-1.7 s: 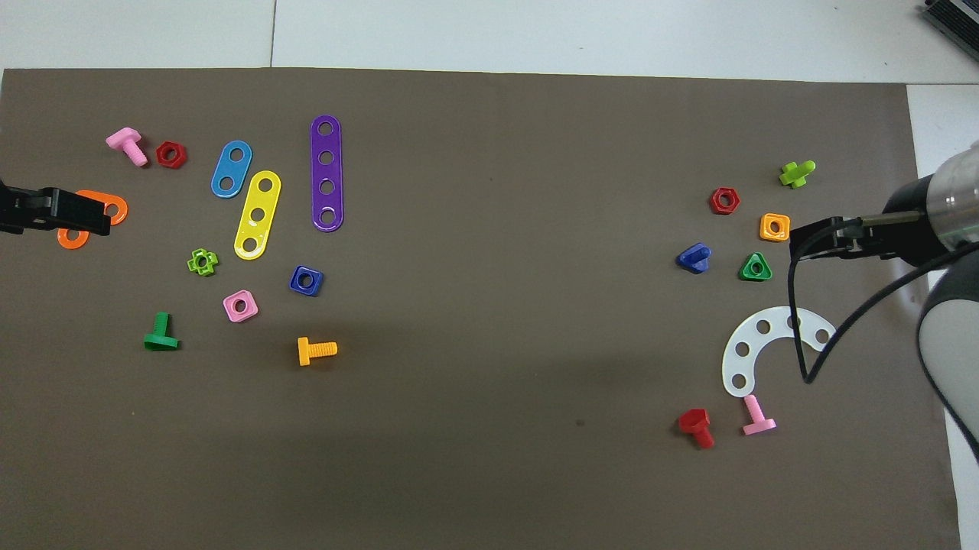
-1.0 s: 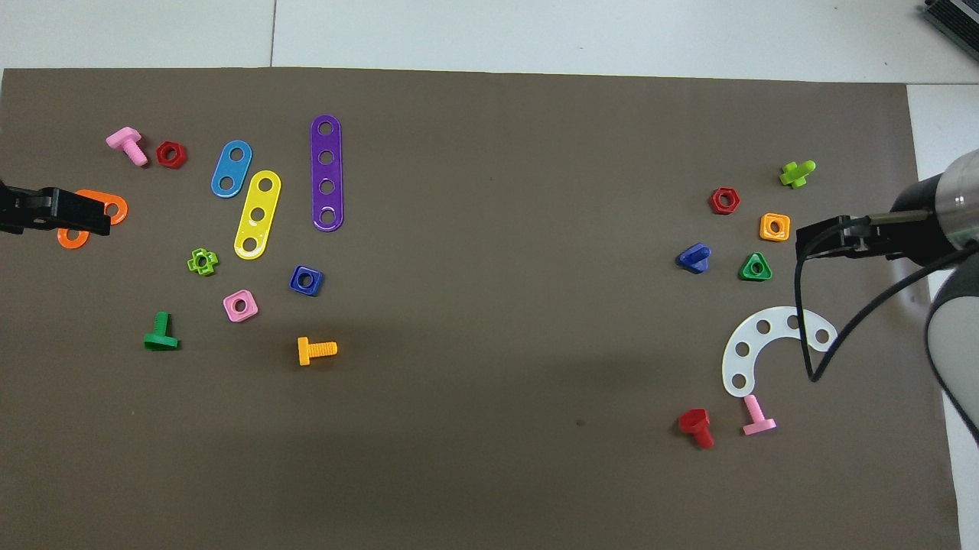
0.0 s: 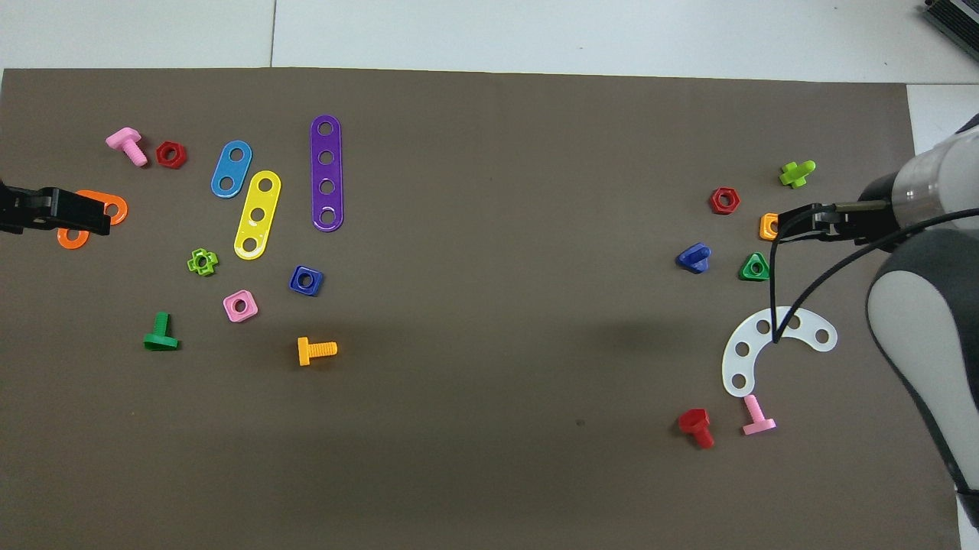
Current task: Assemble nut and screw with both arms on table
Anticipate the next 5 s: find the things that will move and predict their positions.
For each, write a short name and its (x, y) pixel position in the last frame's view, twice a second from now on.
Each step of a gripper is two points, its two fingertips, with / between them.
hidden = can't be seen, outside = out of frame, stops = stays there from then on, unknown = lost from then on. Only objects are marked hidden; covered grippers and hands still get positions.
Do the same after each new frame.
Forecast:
robot's left gripper: (98, 223)/(15, 223) (98, 223)/(15, 223) (101, 231)/(18, 231) (110, 234)/(28, 232) (217, 221)/(150, 219) (296, 250)/(247, 238) (321, 274)/(279, 258) (324, 284)/(287, 266) (323, 290)/(290, 271) (317, 286)/(296, 274) (318, 272)/(294, 266)
robot's right gripper: (857, 236)/(786, 235) (790, 238)/(731, 237) (743, 238)/(692, 239) (733, 239)/(687, 239) (724, 246)/(681, 247) (719, 255)/(681, 256) (718, 252)/(684, 252) (713, 251)/(687, 252) (705, 246)/(695, 246) (607, 255)/(596, 254) (531, 288)/(520, 286)

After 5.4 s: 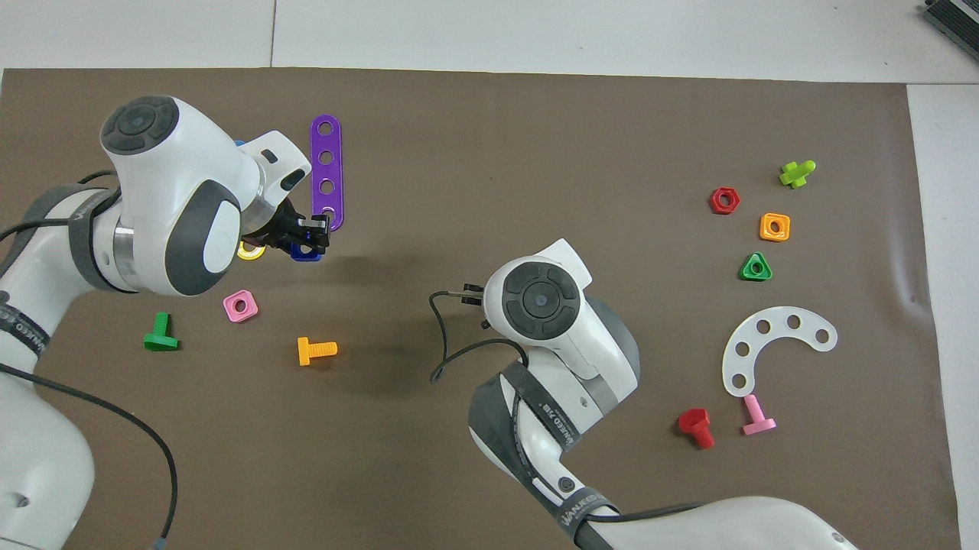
blue square nut: (308, 247) (353, 238) (400, 230) (483, 262) hidden hidden hidden (511, 307) (506, 308) stops
robot's left gripper: (319, 245)/(292, 245) (378, 237)/(350, 242) (413, 221)/(386, 229) (503, 256)/(475, 264) (525, 288)/(498, 294) (528, 308)/(501, 313) (532, 304)/(505, 309) (524, 299)/(497, 305) (519, 302)/(492, 308) (526, 294)/(477, 302) (446, 229)/(388, 242)
robot's right gripper: (510, 301)/(499, 299) (515, 305)/(502, 303) (560, 283)/(508, 270) (716, 241)/(650, 222) (836, 229)/(761, 209) (878, 245)/(794, 232) (885, 241)/(802, 234) (878, 248)/(797, 240) stops

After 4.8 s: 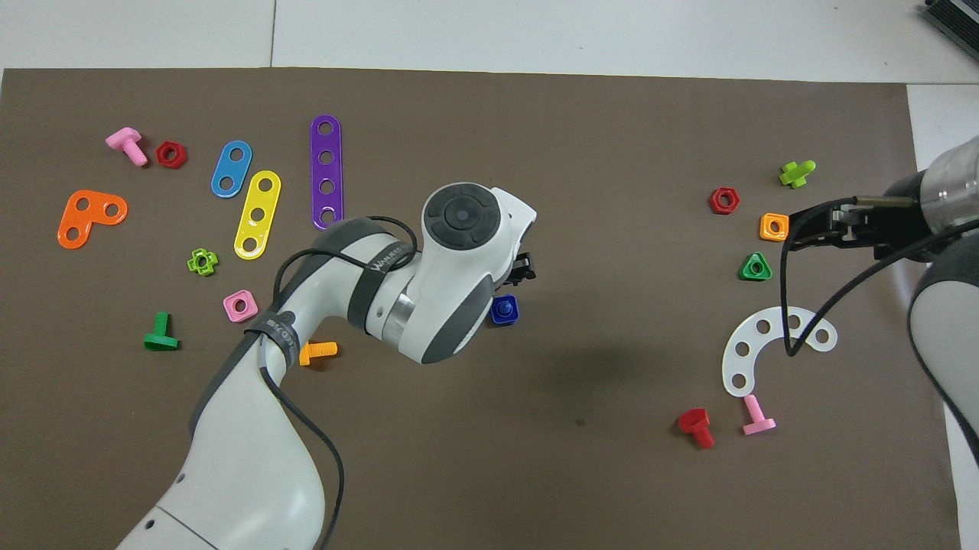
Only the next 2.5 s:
robot's left gripper: (511, 276)/(456, 288) (322, 189)/(260, 200) (154, 234)/(78, 246) (130, 249)/(43, 258) (135, 248)/(48, 257) (138, 248)/(53, 254)

